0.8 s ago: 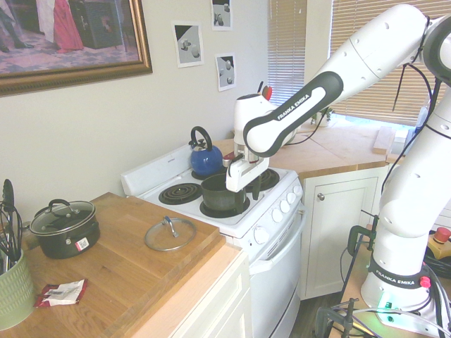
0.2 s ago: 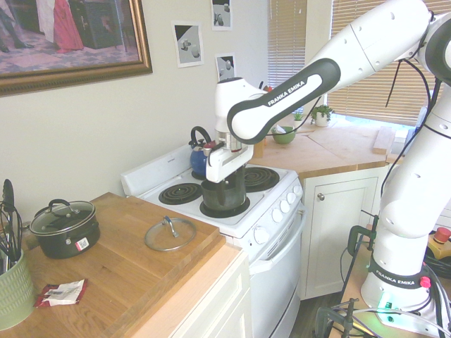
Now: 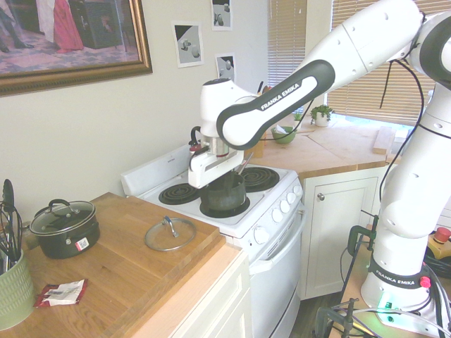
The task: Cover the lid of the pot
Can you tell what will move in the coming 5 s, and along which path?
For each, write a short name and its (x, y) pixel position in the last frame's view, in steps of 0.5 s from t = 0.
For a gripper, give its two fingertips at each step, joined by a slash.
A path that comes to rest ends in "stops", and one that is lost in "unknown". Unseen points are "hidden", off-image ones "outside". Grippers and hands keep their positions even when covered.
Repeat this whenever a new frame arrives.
glass lid with metal handle: (170, 234) (170, 234) (170, 234) (170, 234) (170, 234) (170, 234) (170, 234) (170, 234) (170, 234) (166, 212) (172, 177)
robot gripper: (206, 210)/(229, 196) (168, 225)/(195, 212) (151, 227)/(179, 216) (146, 226)/(175, 216) (150, 232)/(179, 221) (151, 235)/(180, 224) (157, 232)/(177, 224) (162, 230)/(174, 224) (166, 228)/(172, 225) (162, 204)/(167, 202) (168, 168)/(173, 167)

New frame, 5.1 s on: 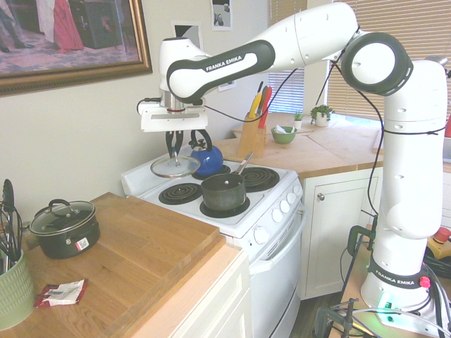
glass lid with metal handle: (175, 166) (200, 158) (222, 167) (222, 172) (222, 175) (222, 177) (221, 179) (221, 178) (221, 179) stops
robot gripper: (171, 158)/(176, 157) (197, 150)/(202, 150) (218, 159)/(223, 158) (218, 165)/(223, 164) (218, 169)/(223, 167) (218, 171)/(223, 170) (217, 173)/(222, 171) (217, 173)/(222, 171) (218, 173)/(223, 171) stops

